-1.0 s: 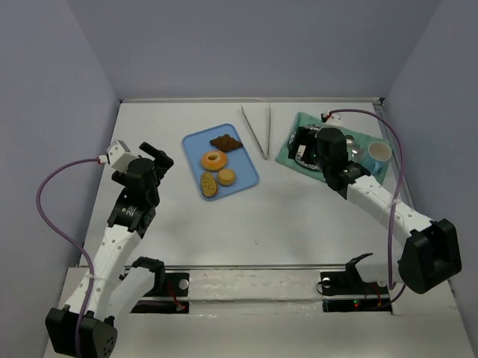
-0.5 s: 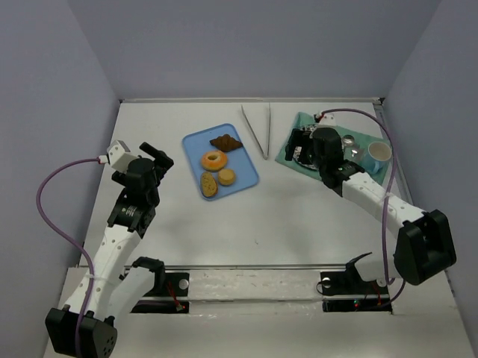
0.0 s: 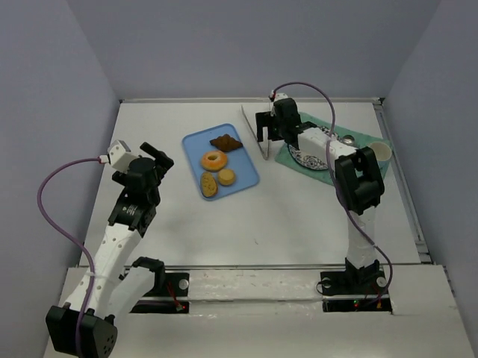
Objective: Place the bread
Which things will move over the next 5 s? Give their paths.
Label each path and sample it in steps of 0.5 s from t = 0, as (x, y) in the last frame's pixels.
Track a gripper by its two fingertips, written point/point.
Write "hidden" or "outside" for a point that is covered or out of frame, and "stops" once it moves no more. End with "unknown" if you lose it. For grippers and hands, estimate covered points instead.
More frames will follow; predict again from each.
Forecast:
metal tongs: (261, 132) (261, 132) (267, 134) (269, 140) (261, 181) (258, 183) (255, 182) (270, 175) (323, 164) (318, 160) (301, 152)
small round bun: (226, 177) (226, 177) (226, 177) (226, 177) (226, 177) (226, 177) (228, 176) (247, 162) (314, 144) (310, 154) hidden
robot's right gripper: (259, 134)/(280, 131) (252, 139)/(271, 135) (264, 134)/(268, 133) (268, 139)/(270, 139) (255, 187)/(262, 183) (252, 189)/(261, 183) (249, 189)/(258, 183) (264, 175)/(268, 173) (318, 165)/(322, 166) (314, 161)/(328, 164) (295, 152)/(308, 151)

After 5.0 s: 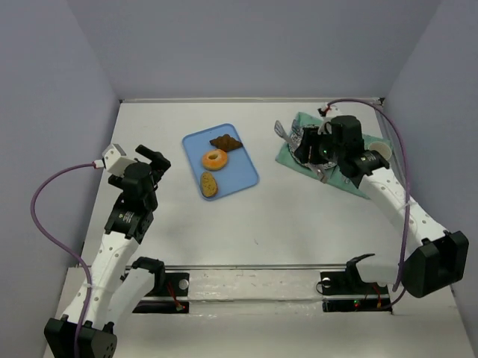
metal tongs: (300, 151) (246, 188) (240, 190) (286, 155) (327, 158) (341, 156) (301, 131) (260, 138) (255, 141) stops
oval bread slice: (208, 184) (208, 184) (208, 182) (263, 130) (316, 139) (326, 145) (327, 145) (327, 145) (327, 145) hidden (327, 145)
robot's right gripper: (295, 152)/(308, 151) (237, 194)/(247, 189) (234, 196)/(236, 195) (281, 157)/(285, 157) (332, 157)/(337, 159) (332, 157)/(343, 162) (291, 129)/(302, 130) (256, 141)/(267, 141) (255, 140)/(277, 141) (303, 154)/(329, 162) (310, 162)/(336, 170)

